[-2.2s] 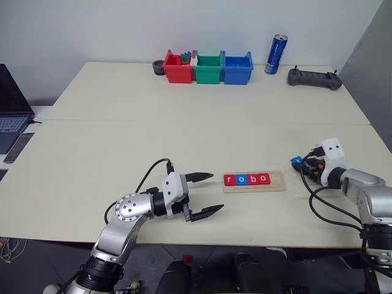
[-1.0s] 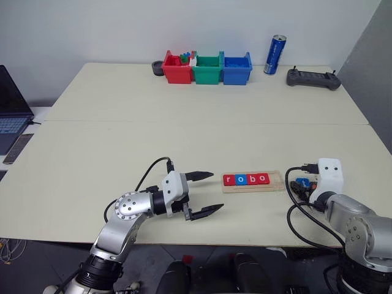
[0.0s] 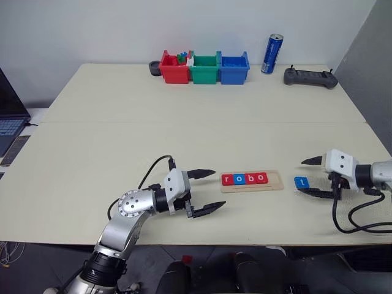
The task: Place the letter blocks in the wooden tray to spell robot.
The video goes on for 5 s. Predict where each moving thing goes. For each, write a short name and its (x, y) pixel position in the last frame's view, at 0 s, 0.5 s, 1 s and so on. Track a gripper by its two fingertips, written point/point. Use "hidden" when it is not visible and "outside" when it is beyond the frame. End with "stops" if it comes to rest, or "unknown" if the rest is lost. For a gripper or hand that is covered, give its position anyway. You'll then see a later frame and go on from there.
blue letter t block: (301, 183) (303, 183) (301, 182) (283, 176) (277, 176) stops
right gripper: (301, 163)/(298, 189) (300, 171)/(300, 196) (301, 176)/(301, 189) (281, 170)/(282, 183) (276, 169)/(277, 182) (275, 170)/(276, 183) (273, 170)/(274, 183) (274, 170)/(275, 184) (274, 168)/(275, 186) (276, 164)/(278, 185) (282, 166)/(282, 177)

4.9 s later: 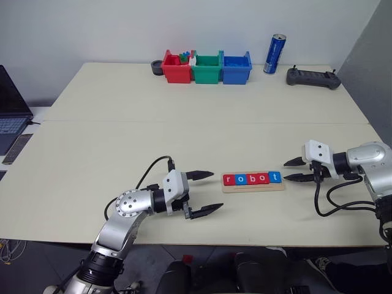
left gripper: (214, 174)/(224, 203) (214, 174)/(224, 203) (214, 174)/(223, 203) (214, 173)/(223, 203) (213, 173)/(222, 202) (213, 173)/(222, 202) (213, 172)/(222, 202) (212, 172)/(221, 201) (211, 171)/(221, 200) (205, 167)/(215, 195) (203, 167)/(213, 195)
right gripper: (283, 165)/(283, 178) (280, 171)/(280, 173) (277, 170)/(277, 171) (275, 171)/(276, 172) (277, 169)/(277, 170) (277, 170)/(277, 171) (273, 163)/(273, 164) (268, 165)/(268, 167) (267, 168)/(267, 170) (277, 167)/(275, 178) (283, 166)/(274, 187)

